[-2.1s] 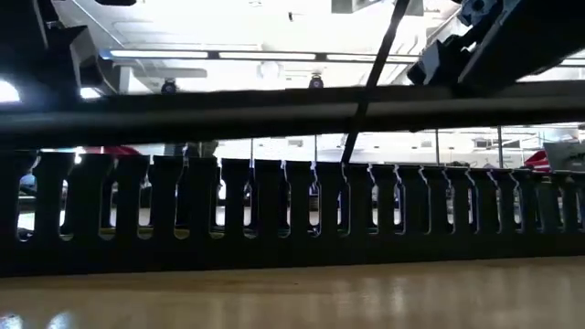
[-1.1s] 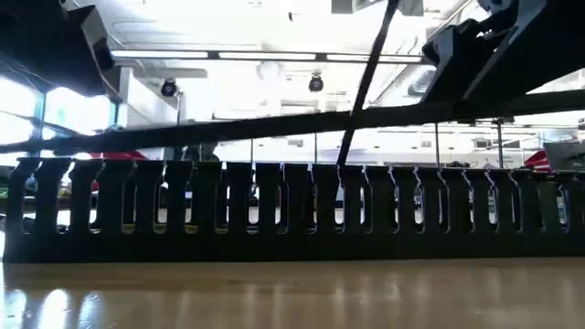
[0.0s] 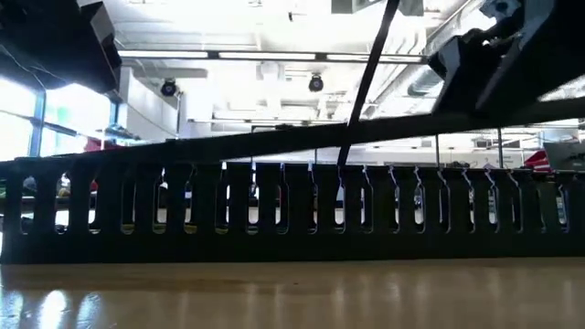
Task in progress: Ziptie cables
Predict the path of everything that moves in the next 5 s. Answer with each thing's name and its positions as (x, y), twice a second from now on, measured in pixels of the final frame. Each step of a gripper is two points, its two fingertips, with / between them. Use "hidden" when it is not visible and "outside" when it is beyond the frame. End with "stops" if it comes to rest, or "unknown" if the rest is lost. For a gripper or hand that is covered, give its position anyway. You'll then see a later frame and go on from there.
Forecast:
black slotted cable duct: (288, 212) (292, 211) (300, 211) (315, 211) (324, 210) stops
long black duct cover: (297, 139) (294, 135) (298, 141) (312, 153) (321, 156) (322, 159) (324, 162) (325, 167) (327, 174) (329, 180) (329, 182)
black zip tie: (362, 94) (361, 94) (366, 94) (377, 95) (383, 95) hidden hidden hidden hidden (433, 153) (448, 140)
bundle of coloured cables: (283, 230) (285, 230) (290, 229) (303, 227) (311, 226) stops
left gripper: (107, 93)/(122, 99) (98, 104)/(114, 102) (98, 131)/(112, 123) (112, 163)/(123, 154) (123, 165)/(133, 156) (123, 165)/(133, 157) (123, 165)/(133, 157) (125, 165)/(135, 157) (127, 165)/(138, 157) stops
right gripper: (477, 116)/(431, 118) (481, 115)/(435, 115) (484, 123)/(438, 123) (483, 140)/(438, 140) (481, 141)/(438, 142) (487, 133)/(440, 137) (492, 125)/(441, 132) (512, 128)/(463, 135) (552, 149)/(518, 150) (583, 166)/(564, 162) (583, 166)/(571, 161)

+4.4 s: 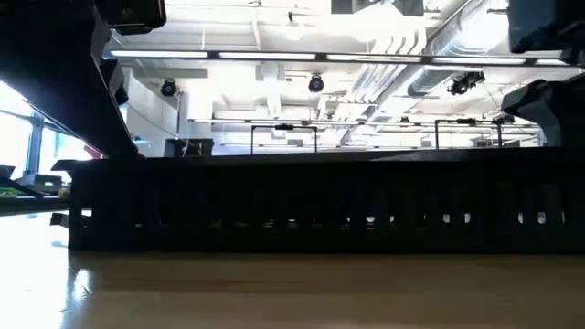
black slotted cable duct: (326, 207) (326, 207) (326, 207) (321, 206) (316, 206) (324, 209) (336, 213) (338, 214) (334, 213) (323, 213) (302, 208)
long black duct cover: (329, 180) (329, 181) (329, 183) (327, 184) (325, 186) (350, 163) (382, 135) (396, 143) (398, 145) stops
black zip tie: (430, 155) (445, 143) (460, 130) (432, 112) (405, 94) (380, 104) (355, 122) hidden hidden hidden hidden
left gripper: (130, 164)/(140, 156) (130, 164)/(140, 156) (131, 164)/(141, 156) (131, 164)/(141, 156) (132, 164)/(142, 156) (156, 118)/(165, 109) (188, 60)/(195, 50) (219, 117)/(228, 108) (199, 158)/(227, 151) (179, 174)/(219, 169) (179, 175)/(209, 168)
right gripper: (583, 166)/(562, 162) (583, 166)/(570, 161) (583, 166)/(578, 161) (583, 167)/(581, 161) (583, 168)/(583, 162) (552, 131)/(555, 131) (510, 84)/(518, 93) (508, 76)/(516, 87) stops

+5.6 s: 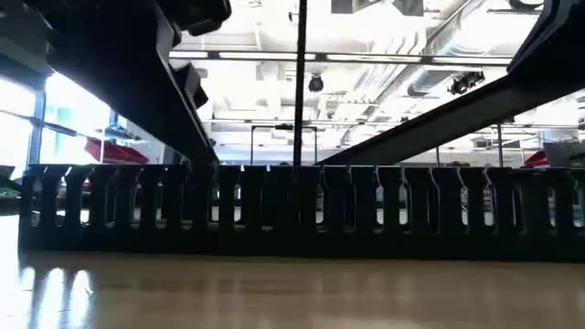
long black duct cover: (411, 136) (402, 131) (388, 133) hidden hidden hidden hidden hidden hidden hidden hidden
left gripper: (207, 175)/(219, 166) (261, 79)/(271, 62) (314, 133)/(321, 128) (303, 168)/(312, 162) (289, 183)/(298, 177) (252, 156)/(259, 150) (241, 158)/(248, 151) (256, 155)/(265, 150) (275, 192)/(285, 186) (284, 213)/(295, 208) (285, 216)/(296, 211)
right gripper: (507, 72)/(515, 83) (488, 57)/(497, 70) (476, 63)/(486, 77) (480, 85)/(480, 85) (467, 126)/(457, 114) (403, 178)/(390, 168) (389, 200)/(374, 194) (395, 215)/(380, 210) (385, 197)/(371, 190) (405, 202)/(381, 195) (411, 213)/(378, 208)

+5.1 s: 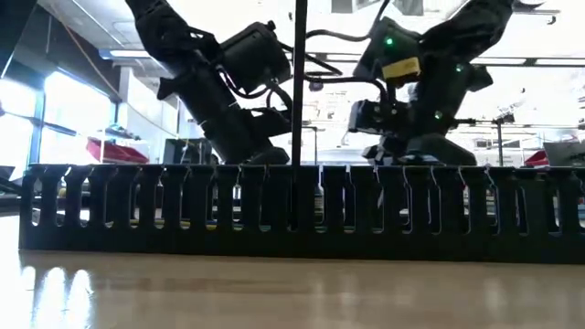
long black duct cover: hidden hidden (320, 200) (320, 191) (288, 171) hidden hidden hidden hidden hidden hidden
left gripper: (285, 216)/(296, 211) (280, 208)/(292, 203) (274, 201)/(288, 196) (277, 197)/(291, 192) (277, 171)/(291, 166) (274, 182)/(287, 177) (269, 177)/(282, 170) (267, 166)/(281, 159) (268, 161)/(282, 154) (269, 155)/(284, 148) (269, 151)/(284, 145)
right gripper: (411, 215)/(377, 210) (403, 204)/(379, 200) (395, 194)/(382, 189) (393, 182)/(384, 176) (387, 111)/(382, 108) (408, 156)/(387, 154) (430, 197)/(387, 195) (436, 212)/(385, 210) (432, 212)/(385, 210) (429, 212)/(384, 209) (411, 216)/(384, 212)

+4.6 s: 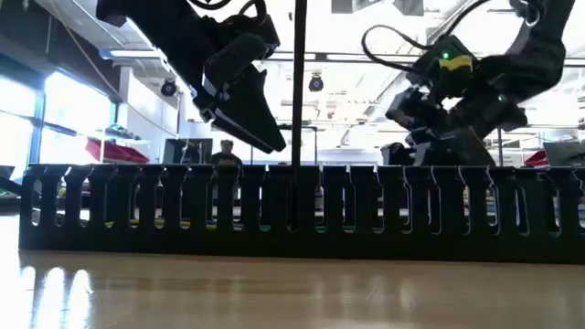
black slotted cable duct: (302, 212) (302, 212) (302, 212) (302, 212) (301, 212) (299, 213) (306, 208) (317, 200) (329, 192) (324, 205) (322, 209)
long black duct cover: hidden hidden hidden hidden (351, 105) (326, 145) hidden hidden hidden hidden hidden
black zip tie: (298, 108) (298, 108) (298, 108) (298, 108) (298, 108) (299, 108) (306, 105) (318, 101) (329, 96) (333, 105) (335, 107)
bundle of coloured cables: (294, 228) (294, 228) (294, 228) (294, 228) (294, 228) (294, 228) (297, 227) (303, 226) stops
left gripper: (269, 154)/(284, 147) (269, 151)/(284, 145) (257, 114)/(271, 103) (242, 68)/(255, 50) (221, 44)/(232, 19) (193, 51)/(200, 17) (180, 54)/(186, 16) (179, 54)/(184, 16) (178, 54)/(181, 16) (179, 54)/(182, 16) (190, 67)/(195, 35)
right gripper: (428, 212)/(384, 209) (406, 217)/(384, 213) (405, 177)/(391, 173) (409, 126)/(400, 121) (416, 110)/(406, 104) (426, 146)/(409, 139) (437, 163)/(414, 155) (447, 166)/(420, 158) (458, 169)/(427, 162) (450, 159)/(420, 160) (440, 176)/(414, 174)

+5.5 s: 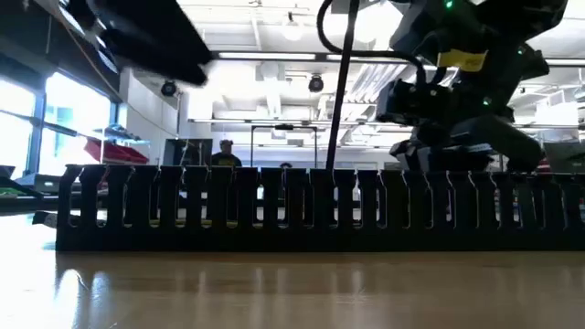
left gripper: (203, 84)/(211, 58) (221, 146)/(234, 131) (237, 197)/(253, 192) (242, 208)/(259, 203) (247, 218)/(264, 213) (249, 218)/(265, 213) (263, 186)/(274, 180) (262, 198)/(276, 192) (265, 199)/(280, 193) (270, 195)/(285, 188) (276, 190)/(291, 184)
right gripper: (430, 201)/(409, 194) (409, 187)/(394, 181) (394, 178)/(382, 172) (396, 188)/(379, 182) (399, 199)/(375, 192) (402, 210)/(367, 204) (385, 213)/(362, 208) (384, 195)/(370, 190) (387, 178)/(371, 175) (390, 163)/(370, 163) (393, 147)/(369, 150)

